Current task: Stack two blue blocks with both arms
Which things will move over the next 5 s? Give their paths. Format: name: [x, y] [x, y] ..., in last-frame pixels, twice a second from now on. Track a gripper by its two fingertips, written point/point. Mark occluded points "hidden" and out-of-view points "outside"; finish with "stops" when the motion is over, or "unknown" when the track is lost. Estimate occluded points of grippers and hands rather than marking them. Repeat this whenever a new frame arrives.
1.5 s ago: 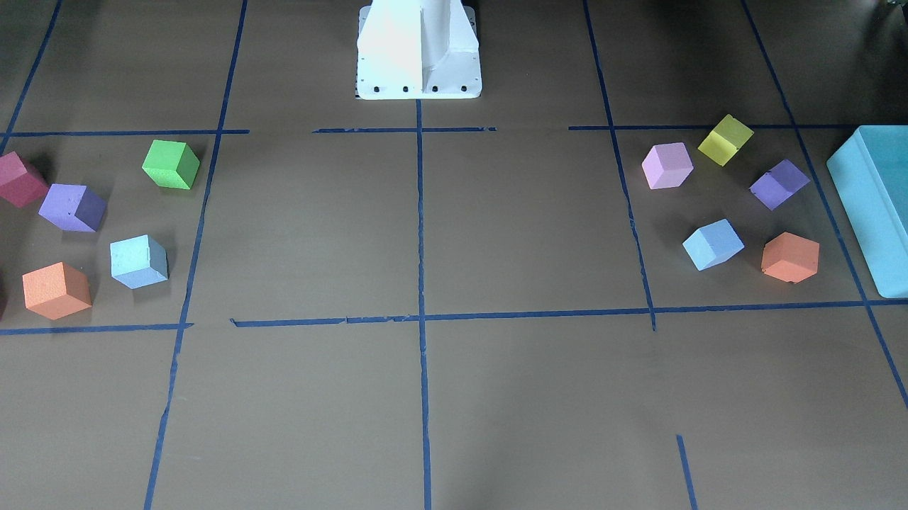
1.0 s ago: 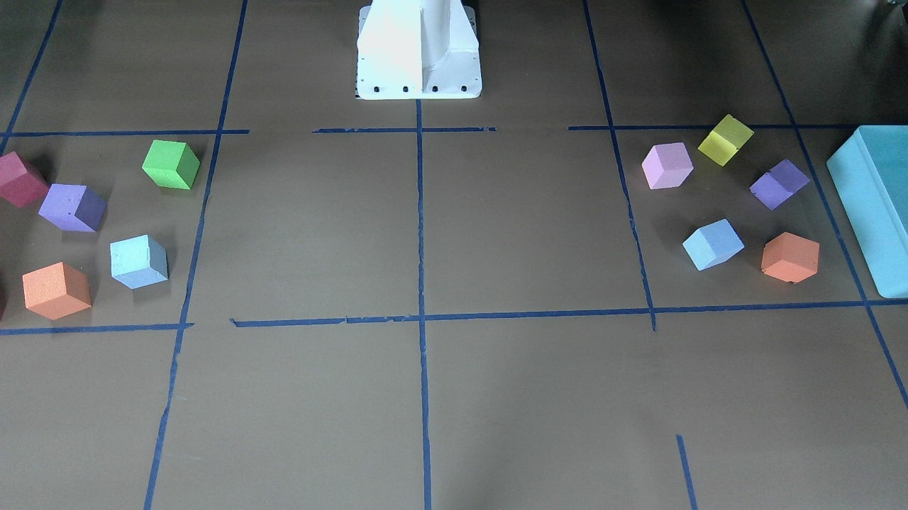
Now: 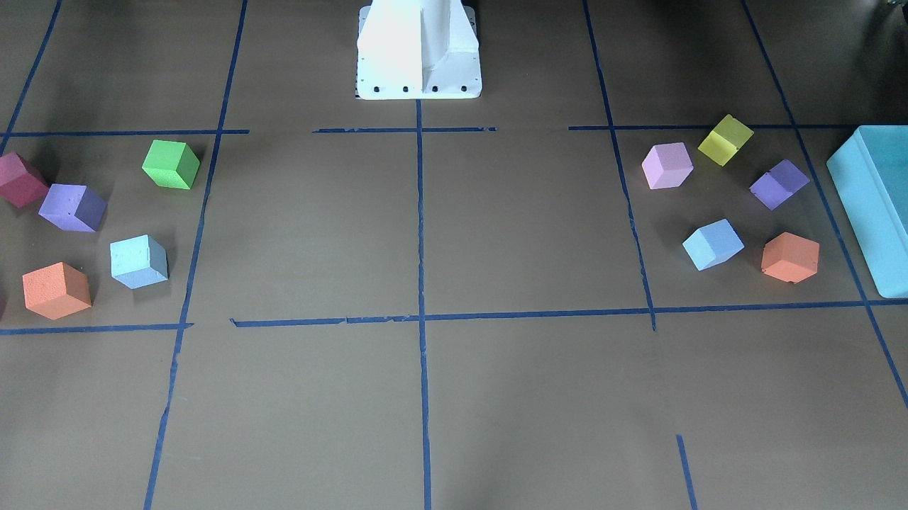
light blue block: [139, 262] [139, 262] [139, 262] [139, 262] [164, 264] [191, 266] [219, 267] [321, 262] [364, 259] [406, 257] [418, 256]
robot's right gripper: outside outside [116, 249]/[54, 261] [155, 254]/[98, 266] [162, 260]/[109, 272] [162, 263]/[128, 271] [224, 269]/[192, 274] [363, 268]/[331, 267] [435, 259]/[404, 258] stops

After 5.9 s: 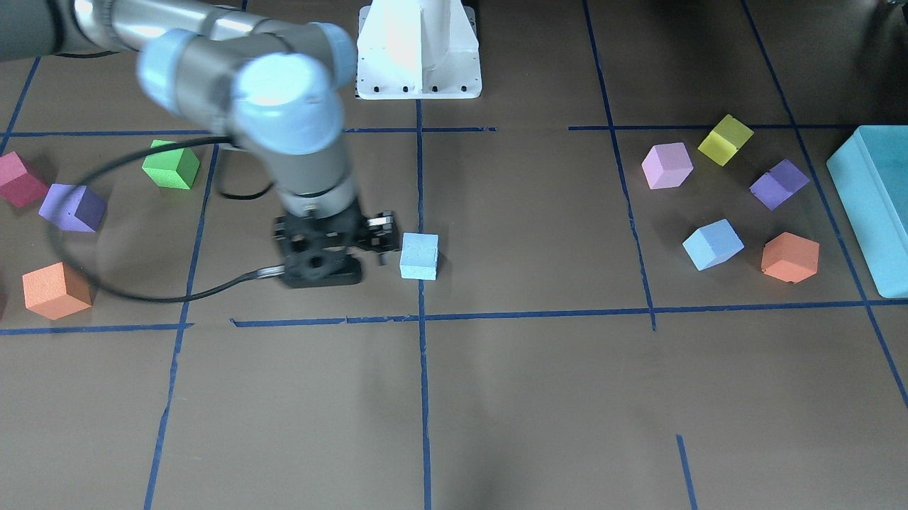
light blue block: [712, 244] [712, 244] [712, 244] [712, 244] [712, 244] [712, 244] [712, 244] [682, 244] [625, 244] [568, 244] [513, 245]
robot's left gripper: outside outside/[898, 188] [861, 210]/[814, 216] [776, 226]/[735, 241] [755, 246]/[714, 261] [743, 244]/[702, 258] [739, 241]/[697, 255] [727, 240]/[687, 252] [700, 246]/[672, 252] [608, 256]/[577, 257] [505, 234]/[470, 231]
robot's right gripper: [378, 263]/[315, 267] [109, 263]/[34, 285] outside outside outside outside stops

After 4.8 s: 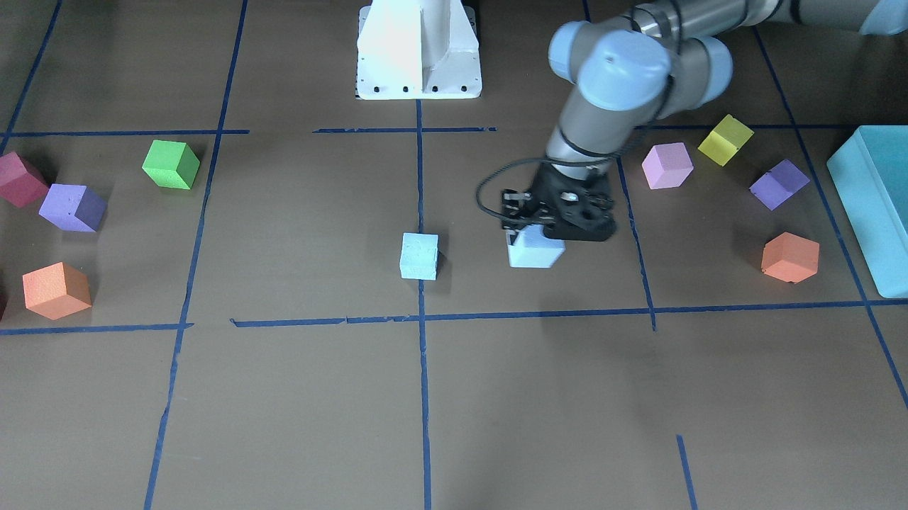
light blue block: [535, 244] [484, 246] [434, 249] [420, 244] [418, 239] stops
robot's left gripper: [547, 245]/[513, 243] [458, 242]/[423, 239] [440, 254]/[406, 250] [437, 246]/[404, 242] [435, 242]/[403, 238] [433, 240]/[400, 236] [438, 236]/[386, 232] [457, 221]/[400, 218] [635, 243]/[576, 233] [885, 229]/[823, 219] outside

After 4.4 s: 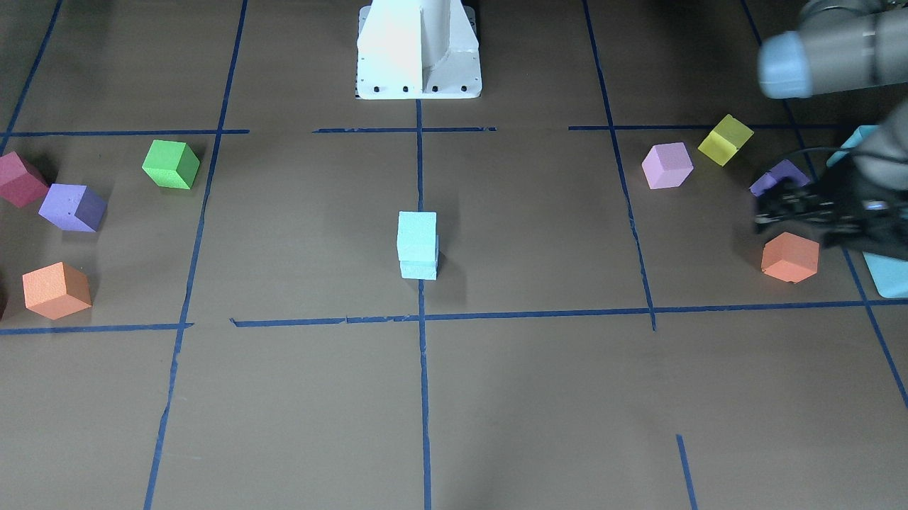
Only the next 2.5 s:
robot's left gripper: [819, 244]/[757, 230] outside/[907, 183] outside outside stops

